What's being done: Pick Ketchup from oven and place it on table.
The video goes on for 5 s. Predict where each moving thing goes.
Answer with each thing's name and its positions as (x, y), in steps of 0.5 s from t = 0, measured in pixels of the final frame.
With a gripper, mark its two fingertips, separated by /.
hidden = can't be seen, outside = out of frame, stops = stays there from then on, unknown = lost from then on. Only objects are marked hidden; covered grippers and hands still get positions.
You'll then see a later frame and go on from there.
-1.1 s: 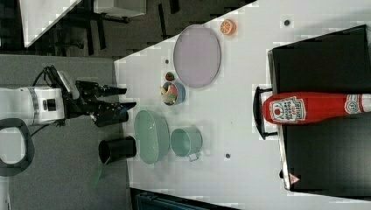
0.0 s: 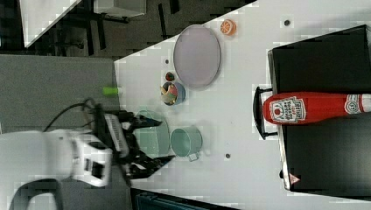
red ketchup bottle: (314, 107) (316, 107) (317, 106) (308, 99) (287, 82) (254, 83) (216, 91) (185, 99) (201, 102) (217, 104) (224, 106)
black robot gripper: (162, 122)/(175, 156) (211, 110)/(223, 146) (261, 98)/(270, 136) (280, 87)/(287, 124) (263, 76)/(264, 111) (234, 80)/(236, 110) (200, 91)/(206, 114) (170, 101)/(180, 118) (178, 102)/(189, 121) (186, 104)/(198, 123) (155, 96)/(168, 116)

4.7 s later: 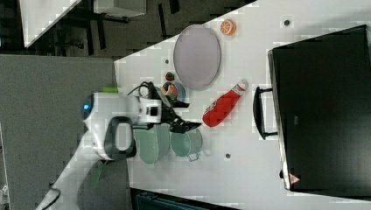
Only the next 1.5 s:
black robot gripper: (190, 105)/(202, 124) (130, 89)/(144, 110) (127, 92)/(140, 114) (124, 93)/(136, 117)

